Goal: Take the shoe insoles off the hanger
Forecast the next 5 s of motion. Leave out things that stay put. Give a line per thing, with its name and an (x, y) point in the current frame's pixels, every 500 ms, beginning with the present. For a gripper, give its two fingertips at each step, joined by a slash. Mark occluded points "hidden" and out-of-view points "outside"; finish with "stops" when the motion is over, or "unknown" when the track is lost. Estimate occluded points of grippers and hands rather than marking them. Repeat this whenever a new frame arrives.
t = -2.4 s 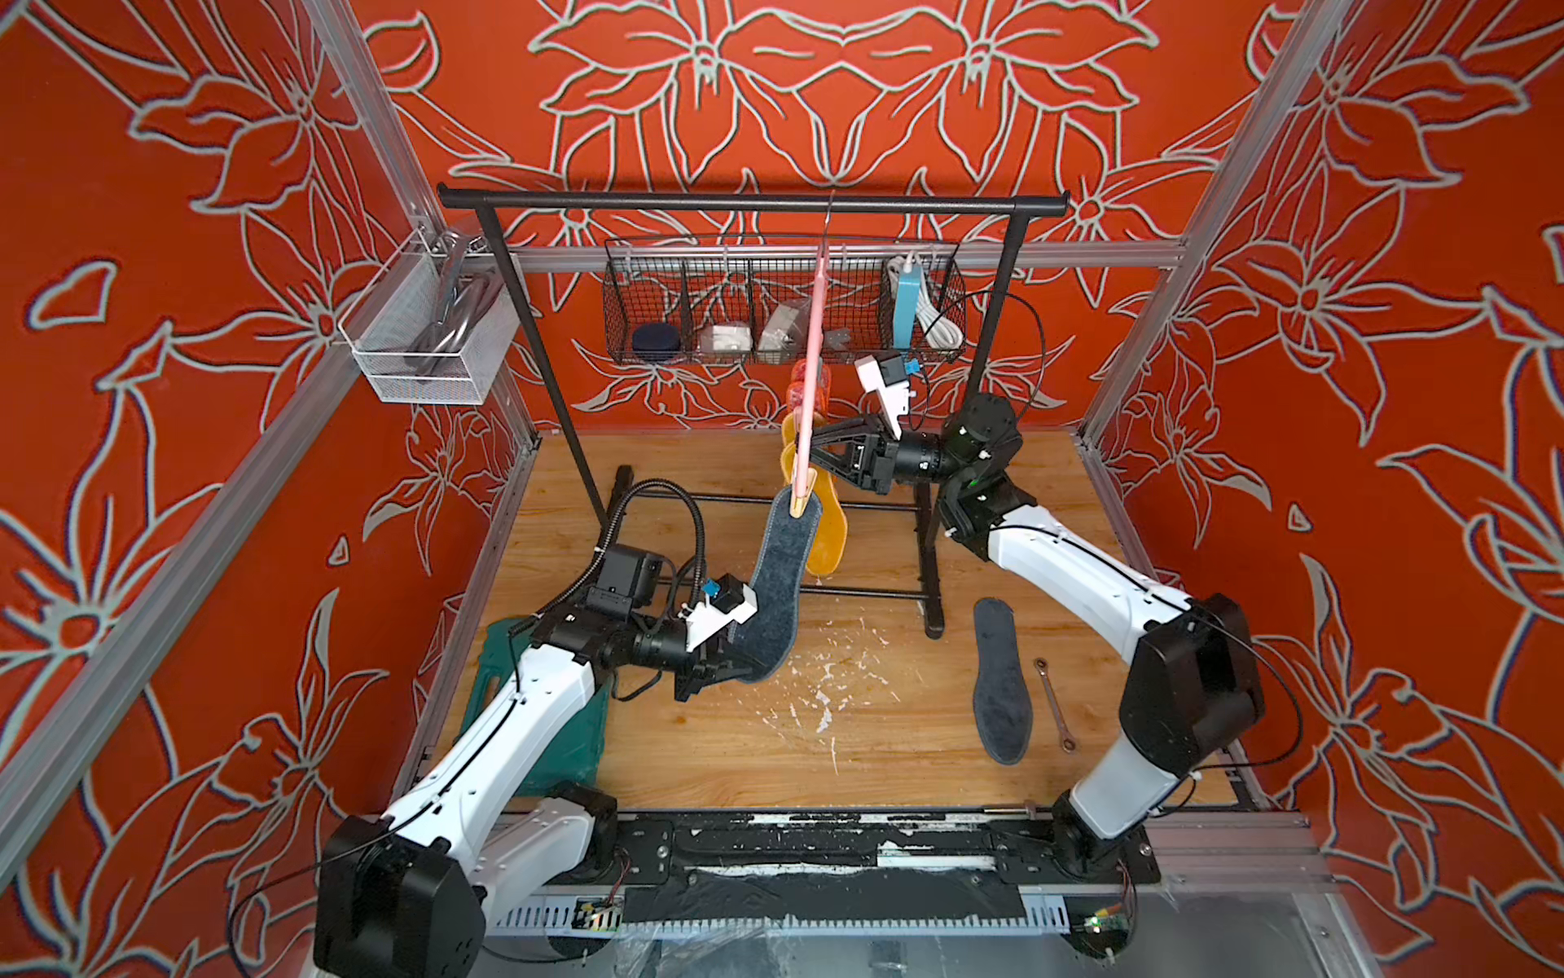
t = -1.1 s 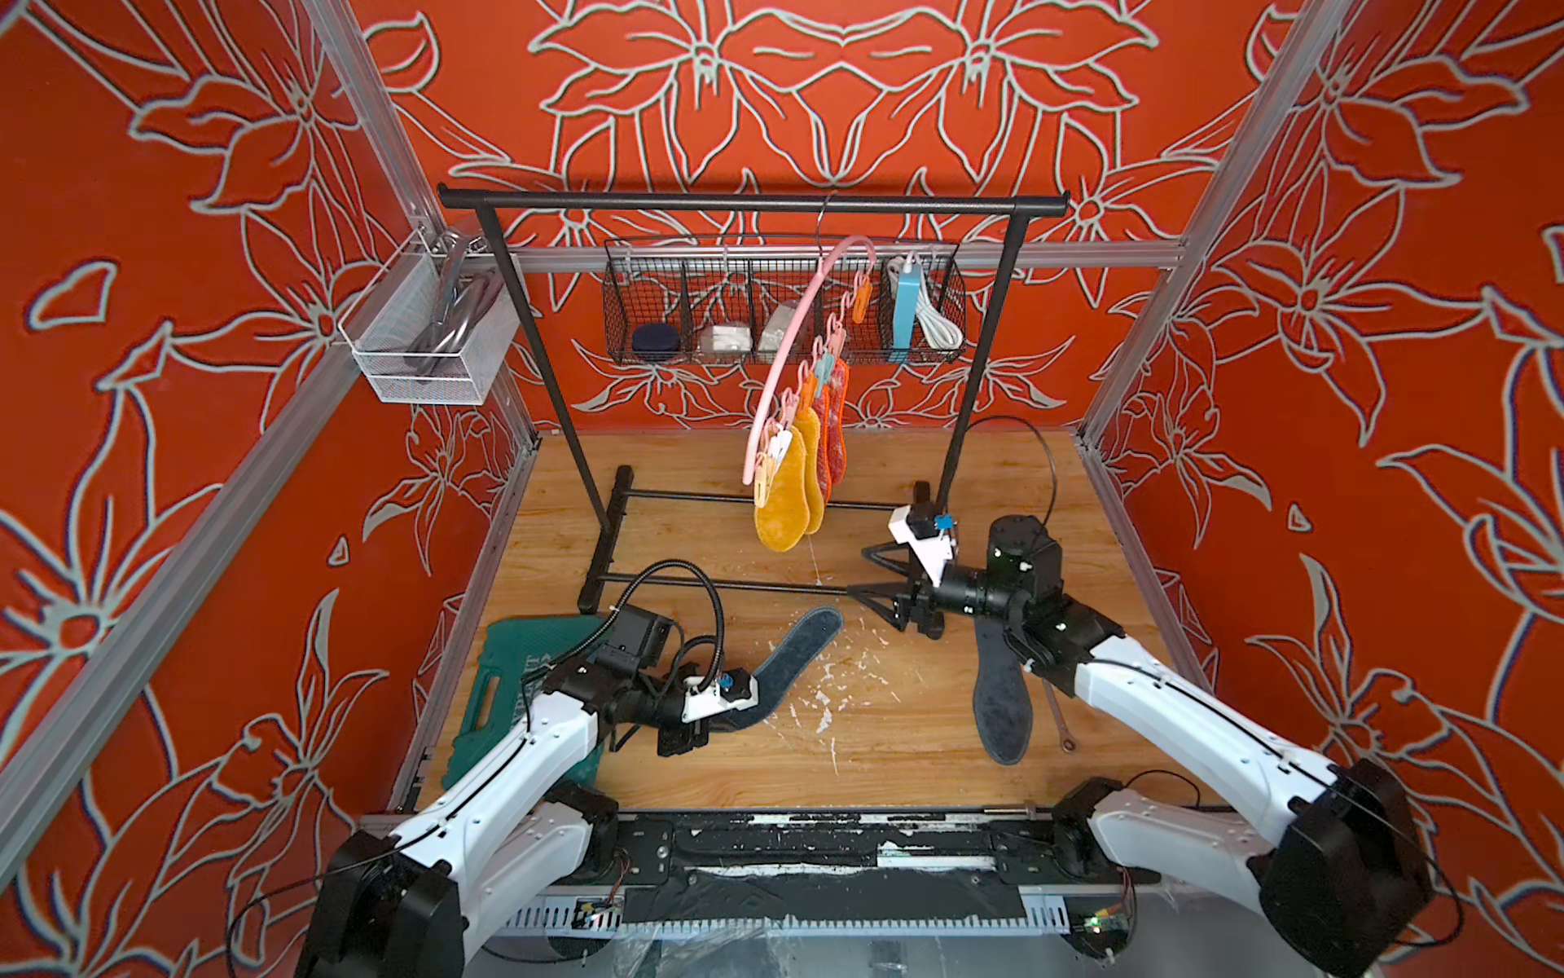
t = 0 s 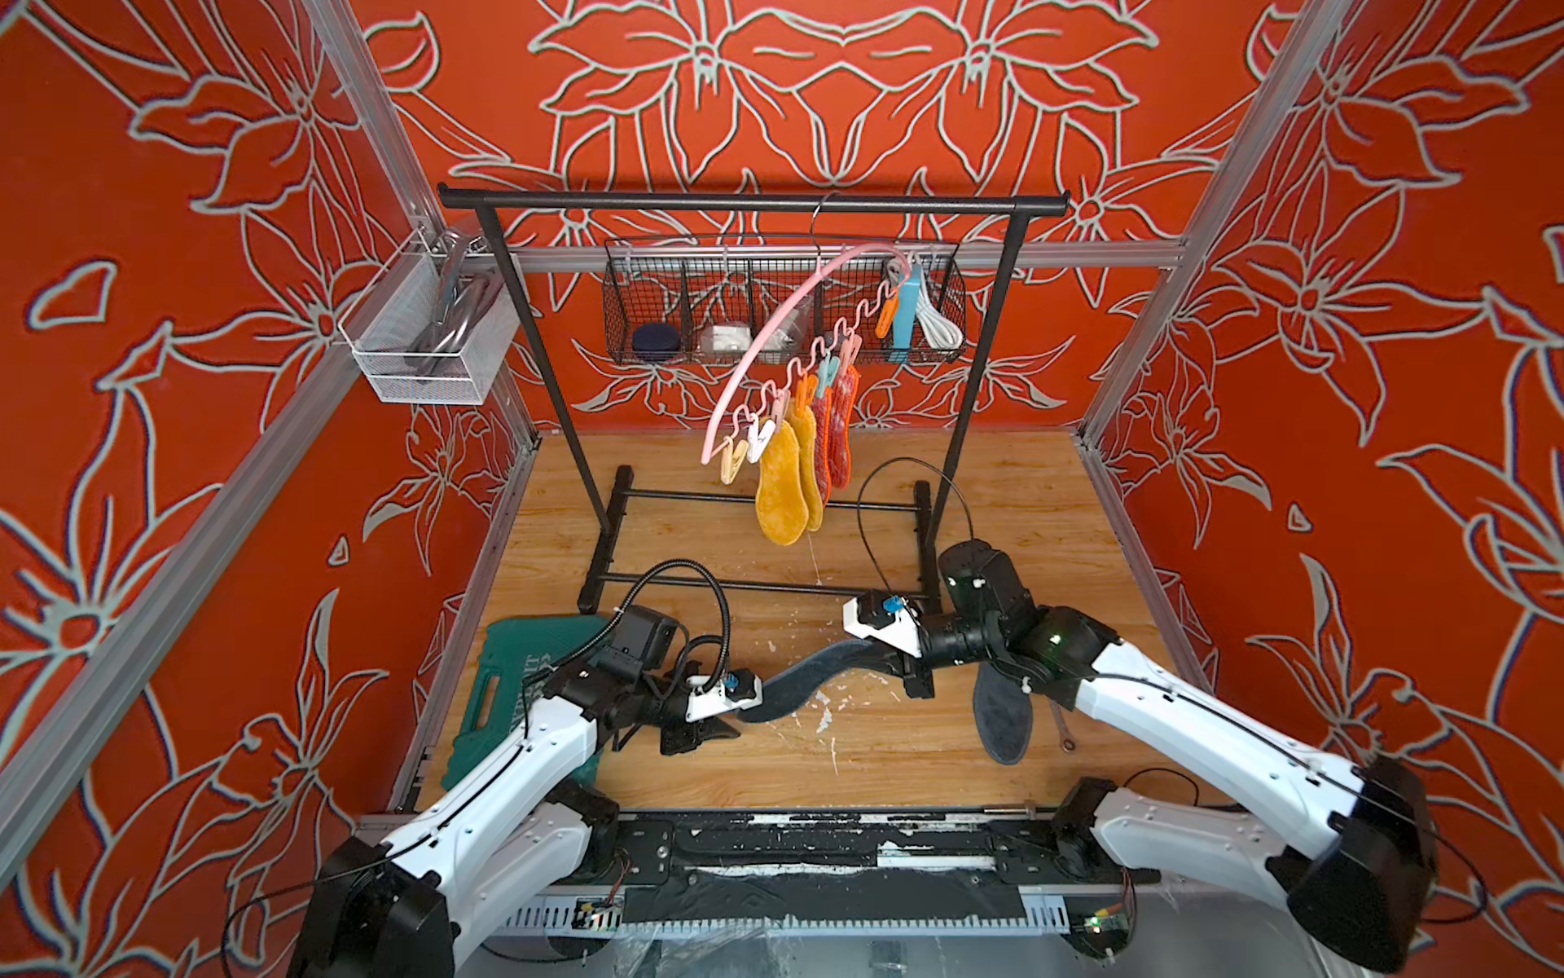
dark gray insole: (811, 680) (855, 677) (889, 702) (903, 703) (911, 716) (921, 723) (921, 714) stops
robot's left gripper: (735, 707)/(736, 731) (717, 651)/(736, 716) (665, 606)/(708, 649) (645, 596)/(695, 631) (645, 592)/(695, 629) (645, 594)/(694, 632) (646, 594)/(695, 632) stops
robot's right gripper: (840, 661)/(840, 658) (876, 662)/(876, 659) (910, 664)/(911, 662) (916, 653)/(917, 651) (913, 652)/(914, 650) (917, 647)/(918, 645) (912, 652)/(913, 629) (906, 628)/(919, 590) (892, 614)/(929, 576) (866, 620)/(913, 571) (811, 565)/(854, 516)

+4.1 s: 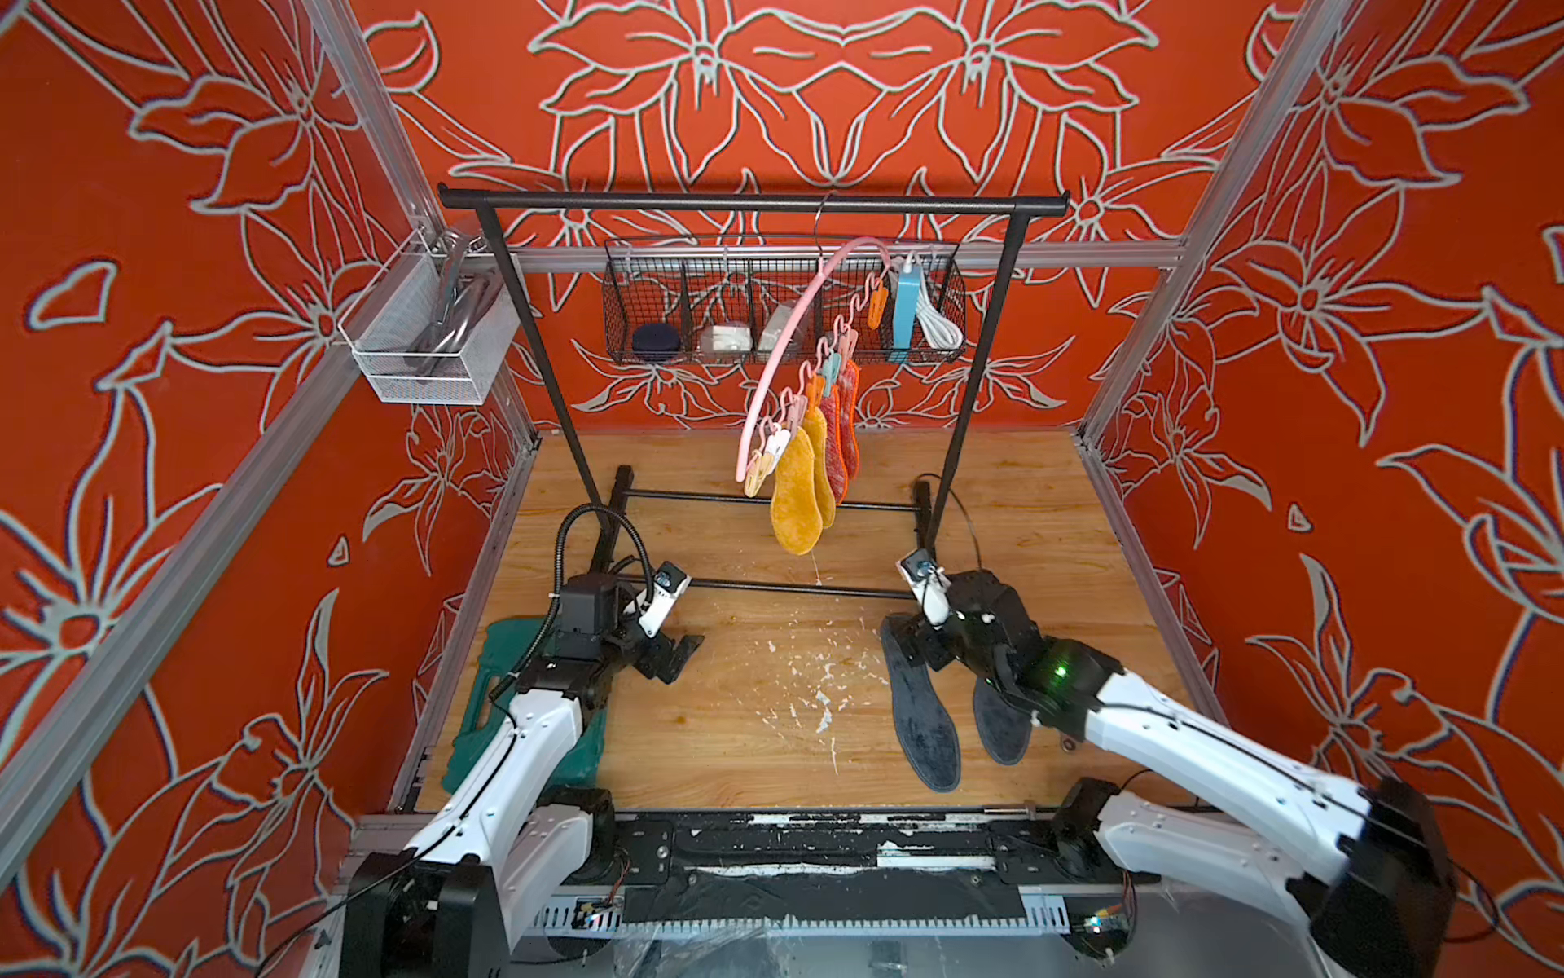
yellow insole: (794, 494) (797, 494) (800, 494) (791, 498) (779, 507) (767, 517) (754, 530) (749, 537) (752, 539) (758, 544) (760, 549)
red patterned insoles: (841, 433) (838, 431) (835, 429) (830, 428) (830, 428) (837, 426) (832, 430) (831, 431) (836, 425) (820, 418) (808, 421)
robot's left gripper: (649, 597)/(697, 636) (653, 600)/(699, 641) (655, 601)/(701, 644) (656, 604)/(702, 647) (657, 606)/(702, 650) (685, 609)/(718, 666) (706, 594)/(732, 656) (729, 584)/(742, 619) (740, 615)/(741, 619) (743, 627)/(743, 631) (743, 633)/(744, 638)
robot's right gripper: (891, 618)/(943, 579) (854, 615)/(899, 564) (807, 546)/(852, 501) (789, 533)/(811, 507) (778, 528)/(779, 526) (771, 534)/(772, 533) (754, 546)/(755, 546) (749, 550)/(750, 550) (753, 551)/(756, 551) (777, 532)/(794, 522) (817, 500)/(833, 488)

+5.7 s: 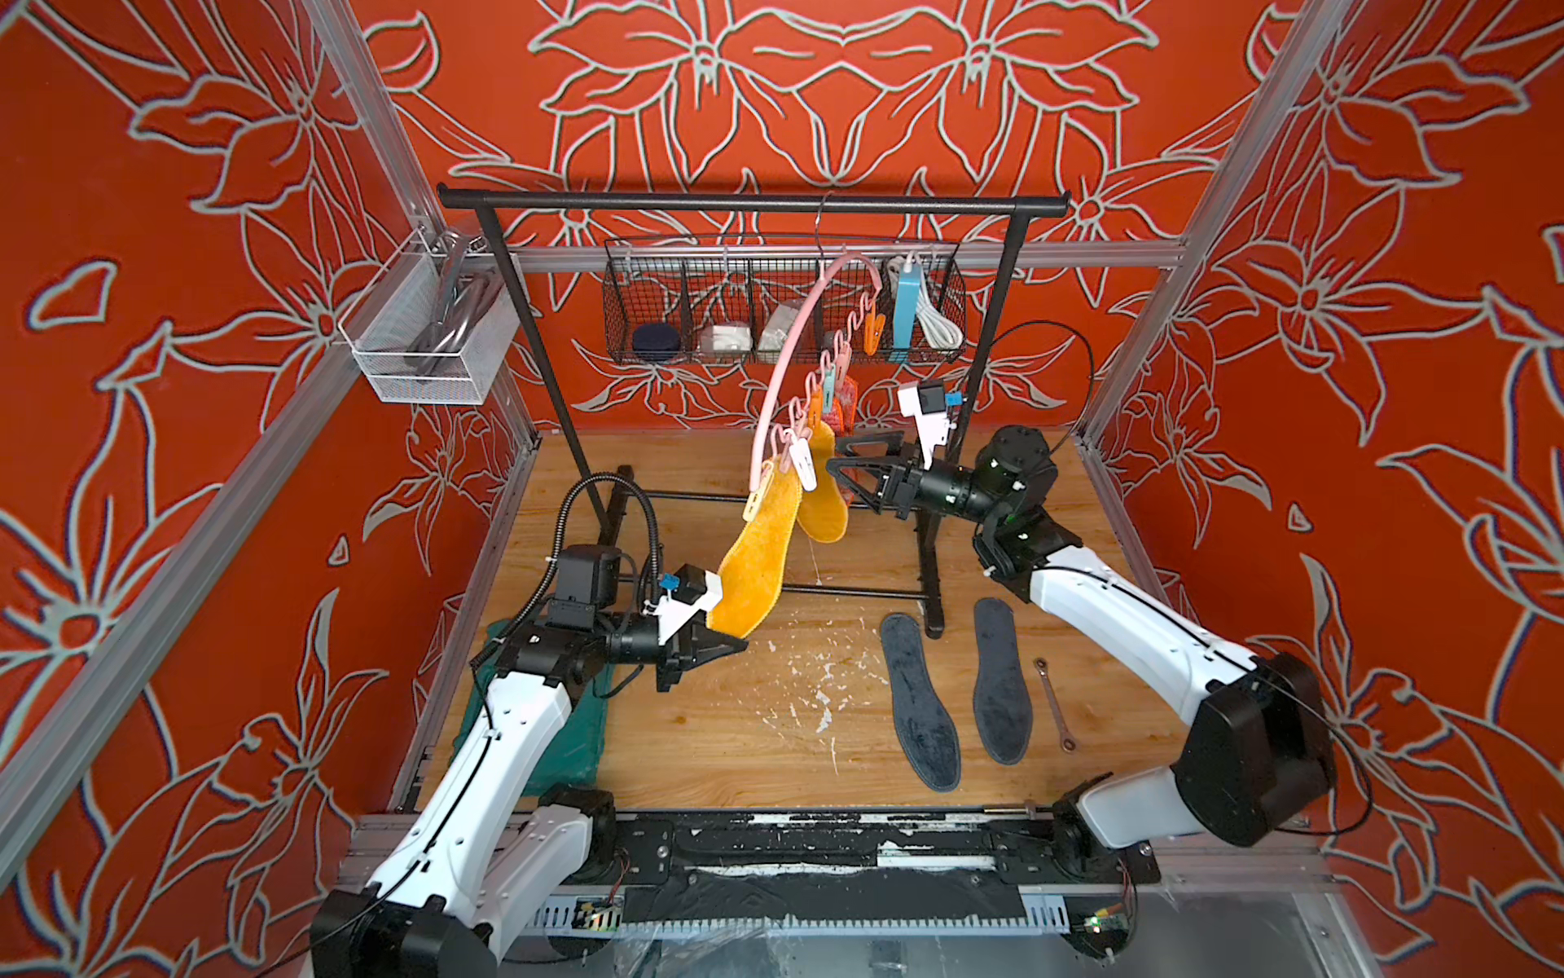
yellow insole: (758, 550) (758, 553) (759, 553) (755, 553) (755, 553) (758, 555) (758, 553) (758, 553) (759, 560) (763, 587) (767, 615)
red patterned insoles: (836, 428) (819, 432) (812, 428) (828, 442) (812, 438) (824, 439) (803, 425) (817, 425) stops
robot's left gripper: (743, 638)/(744, 642) (743, 638)/(744, 642) (743, 639)/(744, 643) (744, 637)/(744, 641) (743, 636)/(744, 640) (743, 636)/(744, 641) (743, 633)/(743, 637) (743, 632)/(744, 636) (743, 632)/(744, 636) (739, 660)/(740, 665) (734, 685)/(734, 690)
robot's right gripper: (828, 465)/(837, 445) (811, 432)/(818, 423) (796, 433)/(801, 426) (786, 436)/(791, 428) (785, 443)/(796, 434) (800, 450)/(812, 438) (803, 449)/(815, 440) (795, 437)/(806, 428) (789, 431)/(796, 426) (789, 428)/(795, 425) (802, 456)/(816, 447)

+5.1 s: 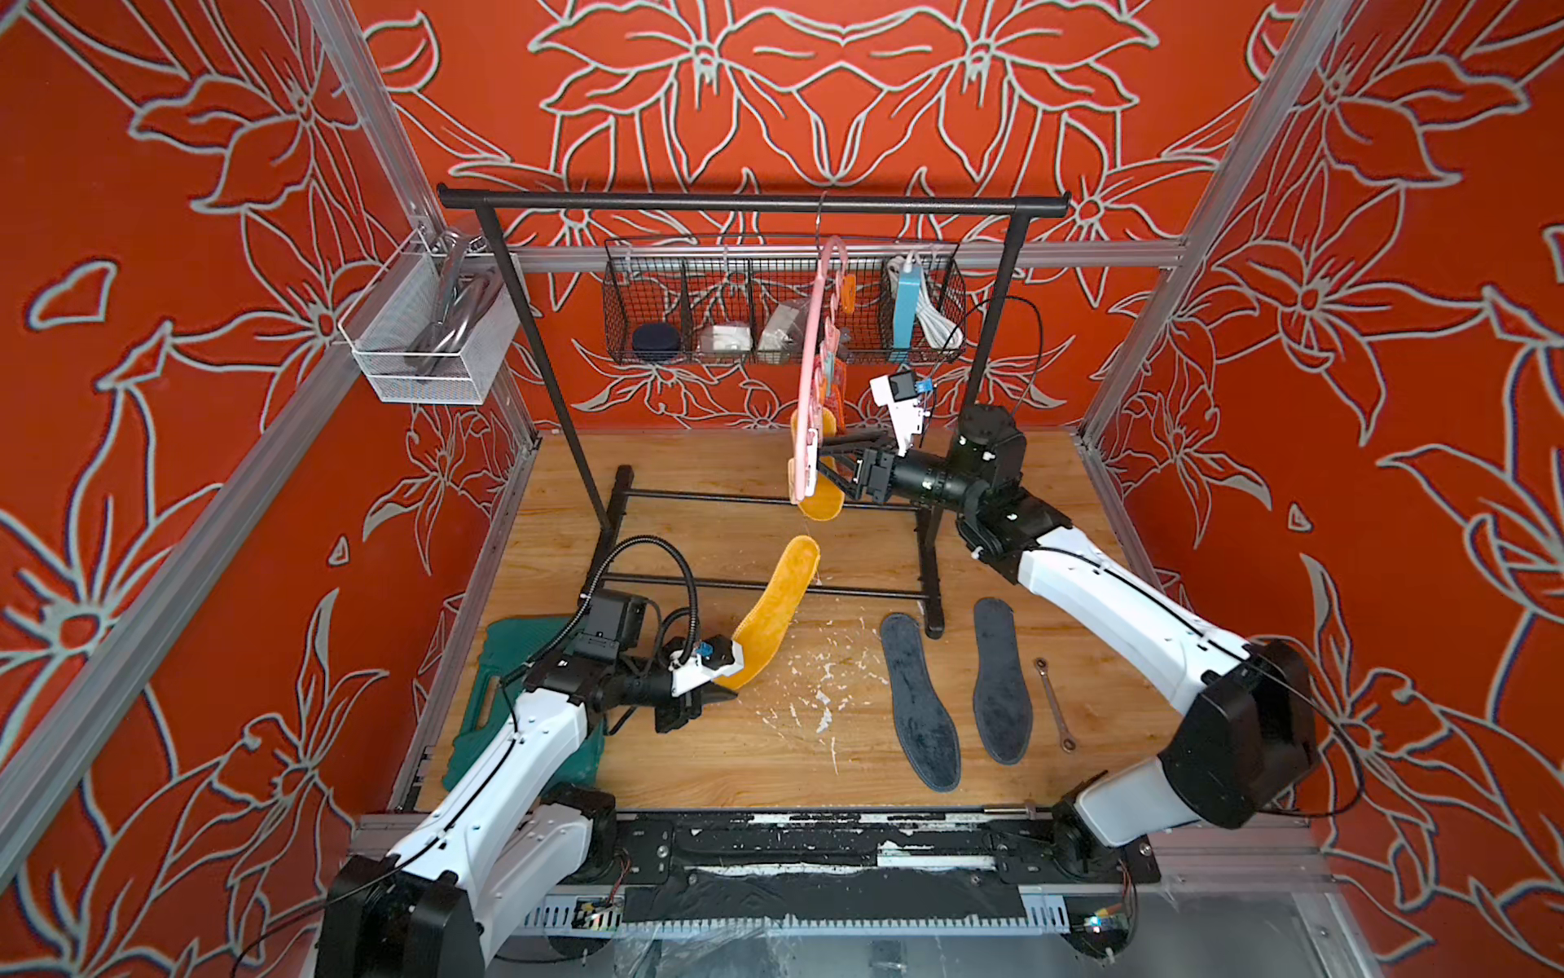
yellow insole: (767, 619) (777, 638) (777, 645) (800, 680) (812, 714) (814, 716) (811, 714) (811, 707) (811, 698) (831, 705) (865, 717)
red patterned insoles: (816, 421) (789, 438) (789, 411) (777, 433) (783, 422) (789, 435) (787, 425) (804, 421) (818, 423) (827, 428) (829, 436)
robot's left gripper: (733, 688)/(733, 692) (733, 705)/(733, 710) (733, 713)/(733, 717) (727, 736)/(727, 740) (725, 746)/(724, 750) (725, 745)/(724, 750) (725, 744)/(724, 749) (726, 742)/(725, 747) (729, 715)/(726, 751) (716, 657)/(729, 716) (649, 595)/(698, 633)
robot's right gripper: (808, 457)/(823, 447) (845, 493)/(871, 478) (882, 574)/(913, 549) (875, 635)/(901, 613) (851, 667)/(870, 631) (886, 669)/(907, 616) (871, 703)/(879, 642) (842, 713)/(843, 670) (847, 692)/(847, 689) (879, 673)/(879, 670) (901, 686)/(900, 682)

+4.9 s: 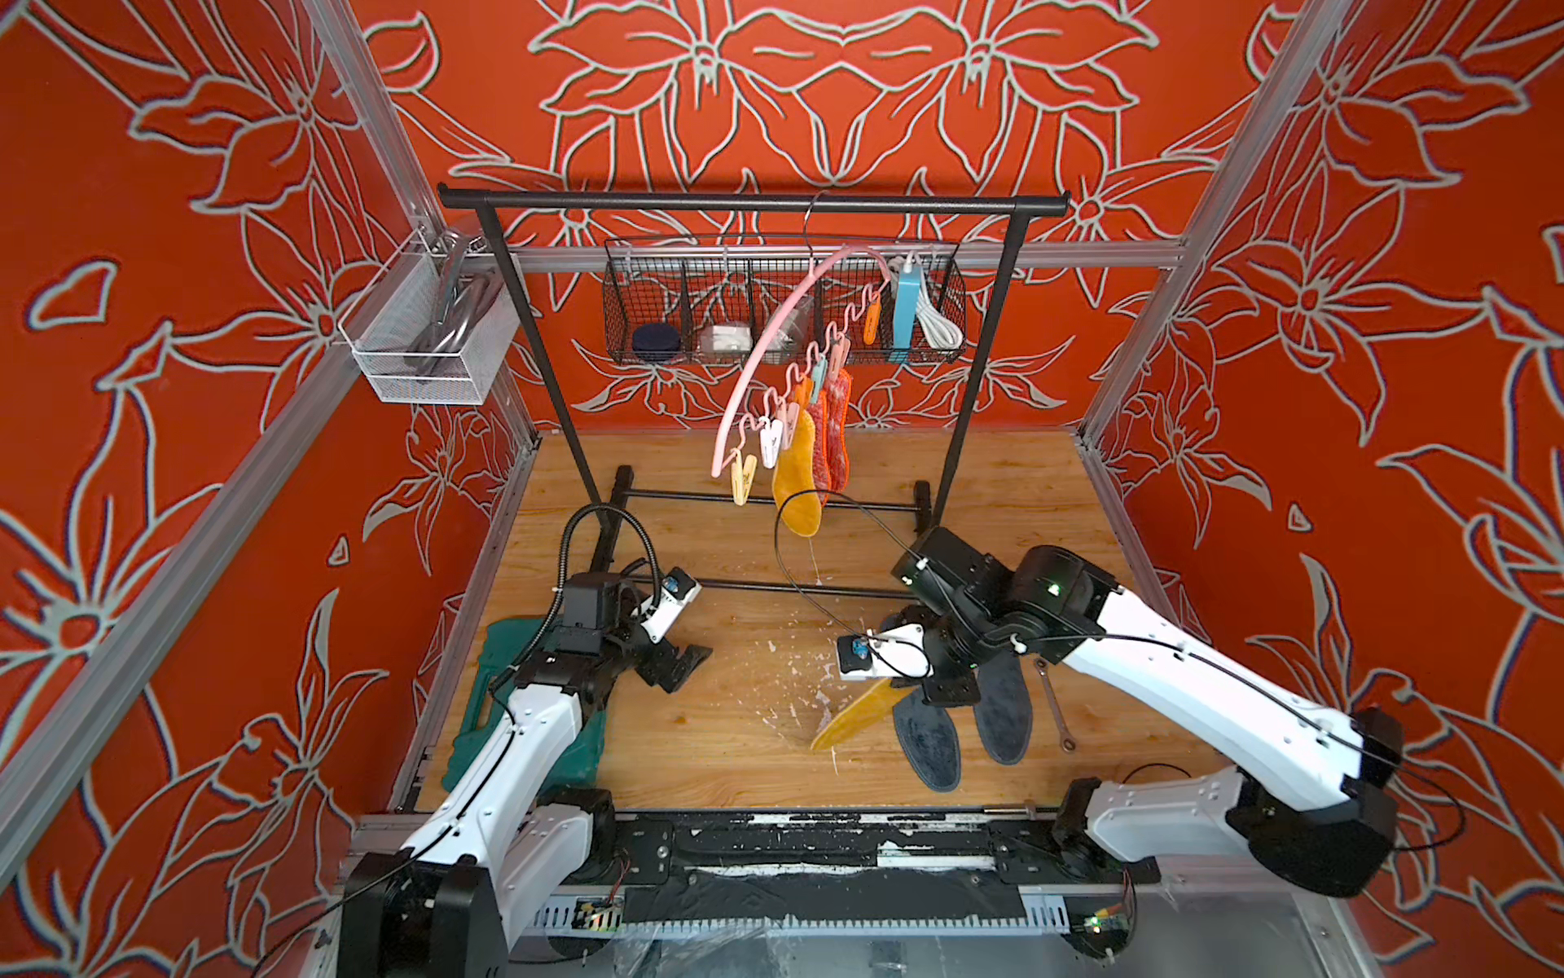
robot's left gripper: (662, 605)/(706, 649) (613, 583)/(672, 605) stops
robot's right gripper: (895, 683)/(895, 680) (887, 700)/(886, 697) (856, 666)/(855, 664) (834, 655)/(833, 652) (840, 655)/(833, 627) (850, 653)/(840, 592) (851, 618)/(878, 558) (831, 559)/(874, 509) (794, 519)/(826, 473) (777, 515)/(801, 483) (783, 501)/(784, 499)

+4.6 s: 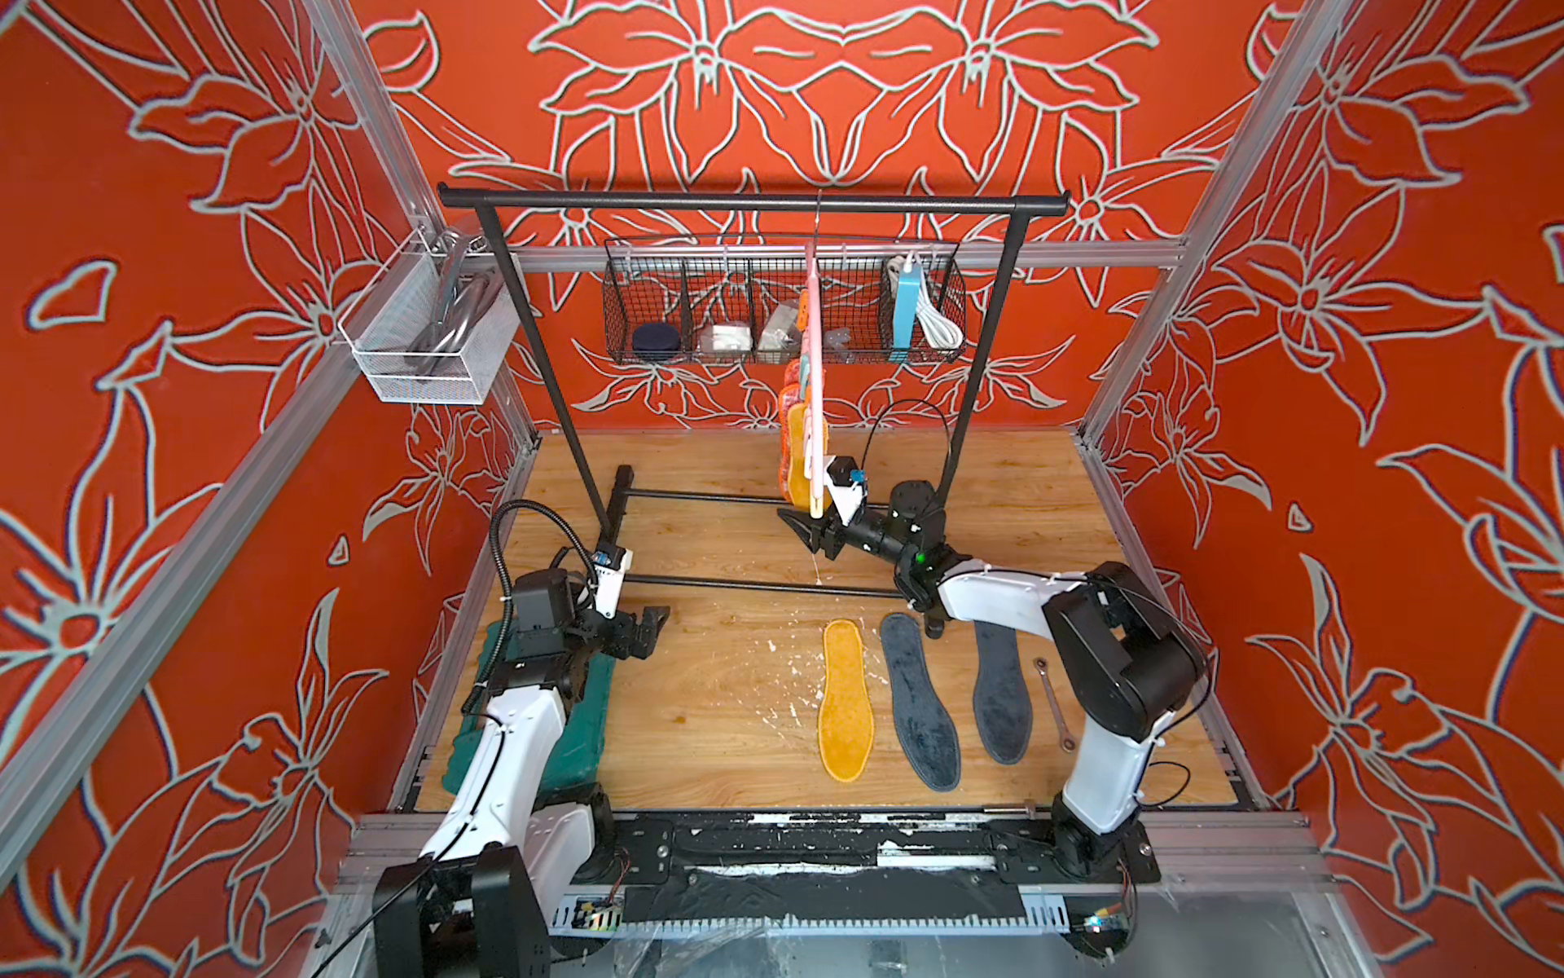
yellow insole: (799, 465) (797, 483) (799, 484) (795, 498) (785, 510) (782, 509) (782, 516) (780, 519) (781, 523) stops
robot's left gripper: (606, 591)/(663, 610) (609, 590)/(665, 611) (639, 585)/(687, 623) (710, 565)/(739, 622) (751, 582)/(768, 636) (766, 584)/(781, 633) (775, 576)/(785, 604) (782, 599)/(782, 603) (781, 604)/(782, 608) stops
robot's right gripper: (777, 512)/(798, 484) (783, 503)/(784, 501) (781, 504)/(782, 502) (779, 519)/(779, 518) (764, 535)/(765, 534) (762, 536)/(762, 535) (763, 539)/(764, 537) (761, 546)/(765, 535) (781, 533)/(790, 516) (819, 496)/(832, 480) (816, 450)/(823, 434)

